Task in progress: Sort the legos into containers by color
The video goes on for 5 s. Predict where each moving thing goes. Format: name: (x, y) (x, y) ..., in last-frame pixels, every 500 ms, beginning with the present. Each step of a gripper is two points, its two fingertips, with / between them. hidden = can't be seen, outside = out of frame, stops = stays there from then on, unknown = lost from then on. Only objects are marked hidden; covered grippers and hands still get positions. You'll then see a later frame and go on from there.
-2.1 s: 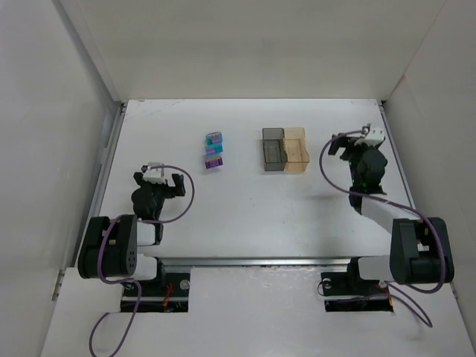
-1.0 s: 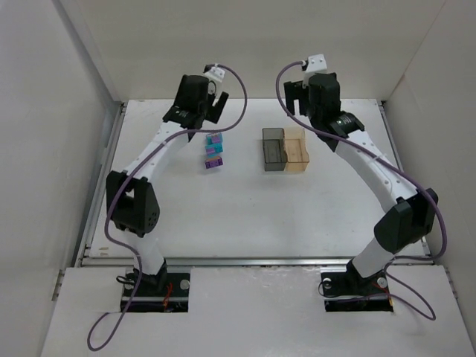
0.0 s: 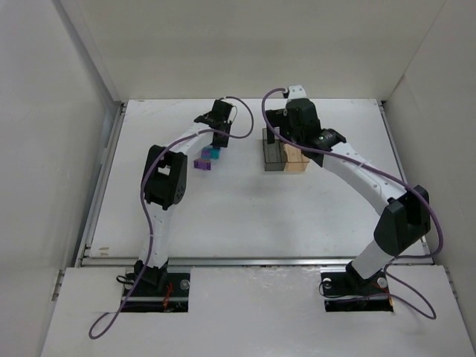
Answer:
teal oval printed lego: hidden hidden hidden (246, 142) (258, 142) (290, 137) (295, 153) stops
purple rounded lego: (216, 147) hidden hidden hidden hidden hidden (253, 145) (277, 144) (277, 158) stops
long teal lego: (212, 152) (208, 159) (205, 164) (203, 168) stops
small purple lego: (206, 154) (202, 160) (199, 163) (197, 166) hidden (197, 166) (197, 166) hidden hidden (197, 166) hidden
small teal lego: (205, 159) (200, 164) (197, 167) (194, 170) hidden hidden (194, 170) hidden hidden (194, 170) (194, 170)
long purple lego with orange pattern: (202, 164) (195, 169) (192, 171) (190, 173) (190, 173) (190, 173) (190, 173) (190, 173) hidden (190, 173) (190, 173)
robot's left gripper: (214, 144)/(221, 145) (217, 146)/(223, 147) (220, 142)/(225, 148) (236, 143)/(238, 151) (236, 143)/(240, 152) (234, 148)/(238, 154) (248, 141)/(253, 146) (270, 142)/(275, 145) (264, 142)/(280, 152) (191, 123)/(211, 142) (180, 150)/(192, 170)
robot's right gripper: (269, 131)/(294, 127) (266, 129)/(291, 125) (262, 127)/(281, 120) (245, 144)/(255, 134) (243, 147)/(247, 144) (287, 138)/(295, 138) (290, 146)/(310, 145) (307, 122)/(330, 125) (305, 130)/(328, 132) (284, 138)/(308, 136) (277, 142)/(300, 140)

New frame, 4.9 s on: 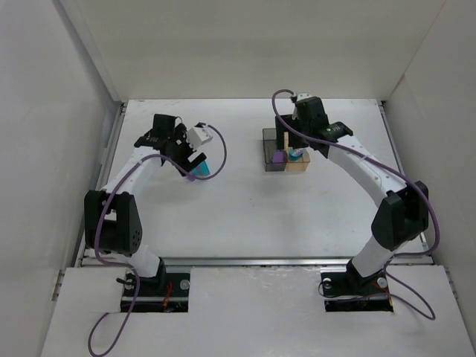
long teal lego: (203, 168) (203, 167) (210, 158) (225, 144) (244, 145) (247, 144) (278, 128) (295, 156) (299, 156) stops
small purple lego: hidden hidden hidden hidden hidden (239, 150) (233, 159) (231, 165) (232, 165) (236, 168) (239, 172)
long purple lego with orange pattern: (190, 173) hidden (197, 165) (213, 153) hidden hidden (239, 147) (238, 151) (239, 152) (243, 155) (247, 158)
robot's left gripper: (181, 148)/(194, 168) (189, 159)/(198, 177) (194, 163)/(198, 169) (215, 142)/(219, 149) (237, 134)/(242, 142) (237, 133)/(241, 141) (231, 146)/(236, 152) (230, 151)/(236, 157) (230, 151)/(235, 158) (240, 160)/(242, 168) (247, 160)/(247, 169)
robot's right gripper: (277, 143)/(300, 140) (278, 142)/(302, 139) (277, 143)/(300, 140) (263, 121)/(286, 117) (236, 137)/(249, 132) (239, 137)/(245, 135) (278, 118)/(286, 118) (289, 152)/(298, 151) (285, 145)/(305, 143) (267, 139)/(281, 127) (250, 173)/(255, 159)

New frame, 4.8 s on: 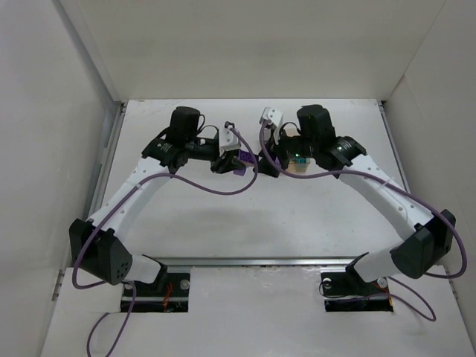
small purple lego: (239, 171) (239, 173) (240, 175) (233, 179) (227, 174) (226, 172) (226, 172) (228, 170) (234, 135) (234, 134) (231, 138)
small teal lego: hidden hidden hidden (234, 170) (231, 164) (229, 163) (230, 162) (231, 161) hidden hidden hidden
long purple lego with orange pattern: (247, 158) (247, 159) (248, 160) (260, 143) (267, 138) (283, 132) (278, 144) (272, 143) hidden hidden hidden
robot's left gripper: (246, 157)/(246, 166) (246, 161)/(246, 170) (246, 161)/(247, 169) (235, 166)/(237, 173) (229, 160)/(232, 166) (226, 159)/(231, 165) (227, 159)/(231, 165) (227, 157)/(231, 163) (226, 125)/(233, 125) stops
robot's right gripper: (252, 169)/(258, 155) (250, 169)/(253, 160) (252, 166)/(255, 158) (265, 147)/(271, 141) (265, 141)/(273, 140) (281, 136)/(290, 137) (271, 143)/(280, 144) (267, 144)/(282, 143) (238, 146)/(250, 137) (227, 145)/(238, 141) (226, 137)/(231, 136)

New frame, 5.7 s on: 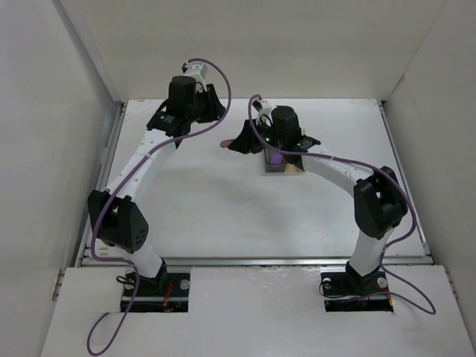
small purple lego: (226, 144) (267, 144) (272, 144) (273, 151) hidden (273, 151) stops
small teal lego: hidden hidden hidden hidden (246, 137) (241, 155) (243, 147) (245, 146) (245, 147) (257, 141) (297, 140)
robot's left gripper: (216, 110)/(224, 110) (211, 111)/(218, 111) (211, 116)/(218, 116) (225, 120)/(232, 122) (248, 133)/(250, 137) (243, 151)/(244, 160) (246, 141)/(247, 151) (247, 141)/(249, 151) (248, 143)/(250, 152) (245, 132)/(252, 164) (229, 134)/(244, 161)
robot's right gripper: (229, 147)/(234, 145) (267, 146)/(274, 147) (274, 143)/(285, 144) (263, 136)/(281, 131) (257, 154)/(265, 144) (262, 148)/(268, 144) (245, 154)/(247, 151) (244, 153)/(244, 150) (246, 149)/(246, 149) (255, 141)/(257, 141) (298, 140)/(303, 140)

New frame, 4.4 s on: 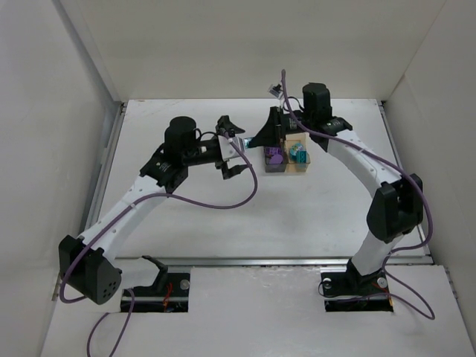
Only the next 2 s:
small teal lego: (249, 142) (296, 138) (300, 146) stops
robot's left gripper: (245, 132)/(252, 164) (231, 134)/(244, 161) (225, 137)/(241, 162) (200, 138)/(224, 154) (163, 164)/(191, 166)
robot's right gripper: (250, 144)/(251, 143) (295, 140)/(300, 141) (293, 135)/(310, 137) (312, 109)/(336, 112) (386, 131)/(411, 146)

